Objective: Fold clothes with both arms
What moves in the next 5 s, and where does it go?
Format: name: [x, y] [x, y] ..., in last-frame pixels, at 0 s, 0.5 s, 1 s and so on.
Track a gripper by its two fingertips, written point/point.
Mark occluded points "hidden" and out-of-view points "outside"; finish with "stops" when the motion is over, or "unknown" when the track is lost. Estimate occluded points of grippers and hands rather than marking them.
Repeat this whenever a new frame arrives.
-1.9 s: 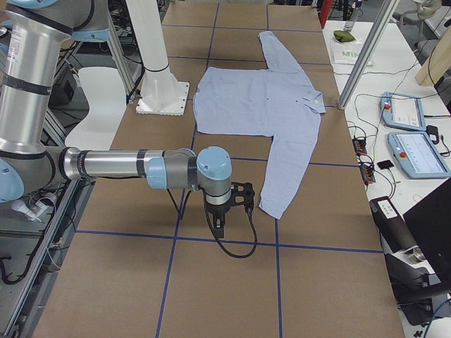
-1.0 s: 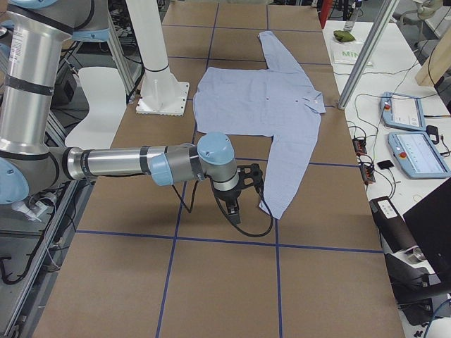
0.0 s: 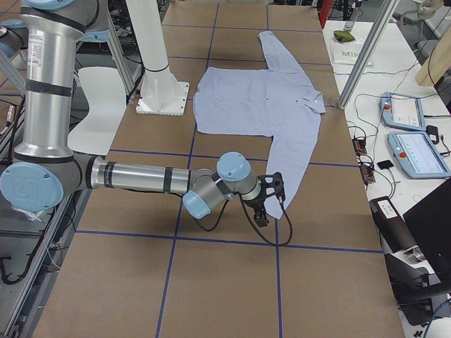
light blue long-sleeved shirt: [266, 111] [266, 111] [266, 111] [266, 111] [266, 111] [266, 109] [265, 107] [264, 104] [263, 100] stops
robot's right gripper: [264, 199]/[266, 222] [268, 190]/[267, 210] [270, 190]/[268, 207] [267, 198]/[265, 213] [267, 201]/[266, 211] [267, 204]/[267, 204] [283, 169]/[283, 170] [299, 109]/[299, 109] [291, 71]/[291, 72] [283, 61]/[283, 61] [276, 67]/[276, 67]

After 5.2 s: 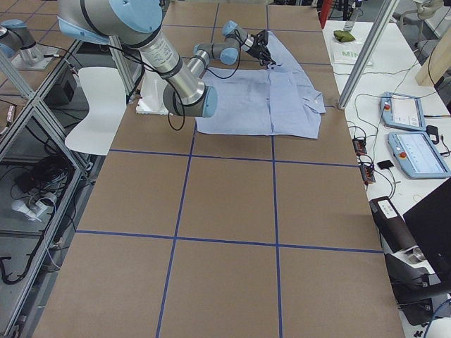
robot's left gripper: outside outside outside outside/[265, 2] [268, 11]/[263, 17] [265, 23]/[262, 28] [263, 29]/[261, 33] [262, 33]/[261, 36] [262, 35]/[262, 35] [263, 35]/[263, 35] [273, 36]/[273, 36]
robot's right gripper: [275, 65]/[275, 66] [275, 57]/[274, 64] [289, 63]/[287, 73] [293, 88]/[296, 101] [286, 122]/[294, 137] [280, 141]/[289, 160] [279, 143]/[288, 162] stops

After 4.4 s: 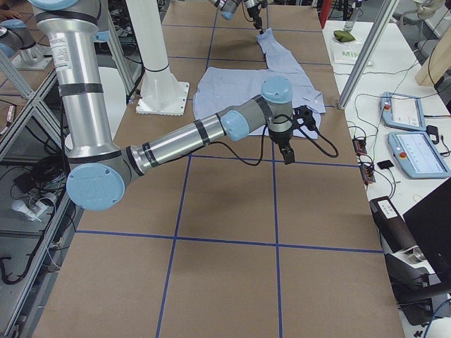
robot's left gripper: [262, 35]/[262, 35] [271, 35]/[271, 35] [276, 57]/[276, 57] [275, 81]/[275, 81] [270, 96]/[270, 96] [259, 103]/[256, 105] [254, 94]/[246, 97] [245, 78]/[237, 81] [236, 60]/[229, 63] [226, 59]/[222, 64] [219, 62]/[217, 69]
robot's right gripper: [278, 144]/[287, 163] [278, 145]/[286, 164] [276, 147]/[285, 166] [276, 148]/[284, 167] [276, 148]/[284, 167] [276, 147]/[284, 166] [269, 128]/[274, 147] [248, 111]/[250, 128] [222, 109]/[221, 124] [212, 111]/[210, 126] [212, 111]/[209, 126]

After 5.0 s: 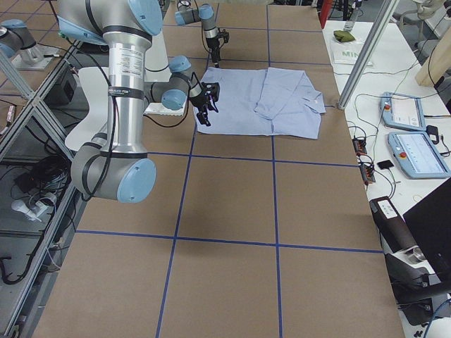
robot's left gripper: [220, 62]/[218, 69] [213, 68]/[212, 74] stops
robot's right gripper: [212, 111]/[209, 126] [212, 111]/[209, 125] [212, 111]/[209, 125] [212, 111]/[209, 125] [211, 111]/[209, 125] [211, 111]/[209, 125] [208, 112]/[204, 127] [206, 118]/[202, 131] [204, 120]/[200, 129] [203, 125]/[200, 131] [201, 131]/[199, 136]

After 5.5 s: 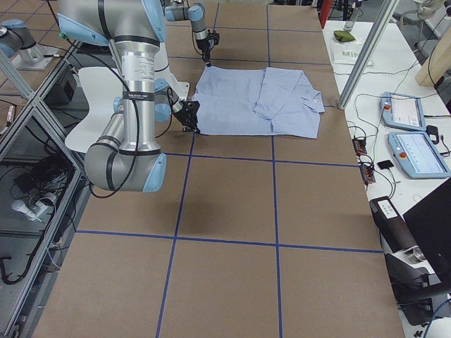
light blue long-sleeved shirt: [257, 102] [255, 100] [252, 98] [250, 97] [257, 100] [264, 104] stops
robot's left gripper: [210, 68]/[210, 68] [209, 67]/[209, 67] [202, 52]/[202, 52] [202, 43]/[202, 43] [225, 46]/[225, 46] [250, 42]/[250, 42] [265, 54]/[265, 54] [270, 64]/[270, 64] [275, 65]/[275, 65] [279, 64]/[279, 64] [280, 63]/[279, 67]
robot's right gripper: [199, 132]/[199, 134] [200, 129]/[200, 129] [191, 105]/[190, 105] [195, 95]/[195, 95] [224, 90]/[224, 90] [251, 92]/[251, 92] [275, 109]/[275, 109] [282, 123]/[282, 123] [284, 125]/[284, 126] [287, 125]/[287, 125] [291, 127]/[291, 130]

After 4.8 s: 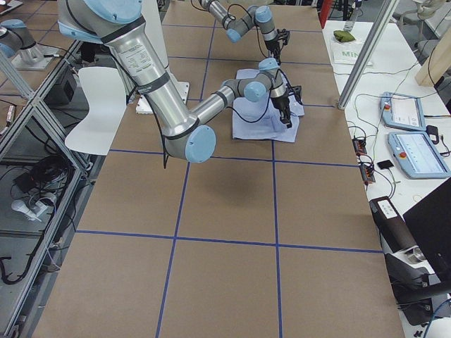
light blue long-sleeved shirt: [266, 106] [266, 106] [266, 106] [266, 106] [266, 106] [266, 106] [266, 104] [264, 100] [262, 97] [268, 93] [273, 89]
robot's left gripper: [279, 65]/[279, 66] [284, 55]/[280, 64] [279, 54]/[274, 63] [260, 62]/[255, 69] [243, 68]/[239, 73] [238, 72]/[236, 76] [238, 74]/[237, 75] [239, 71]/[239, 71] [258, 59]/[258, 59] [291, 57]/[291, 57] [304, 56]/[304, 57]
robot's right gripper: [290, 126]/[290, 127] [293, 123]/[293, 132] [292, 118]/[291, 131] [290, 117]/[290, 130] [290, 116]/[290, 129] [290, 116]/[290, 129] [290, 115]/[290, 128] [288, 114]/[288, 127] [281, 107]/[281, 120] [272, 97]/[271, 110] [265, 89]/[264, 103]

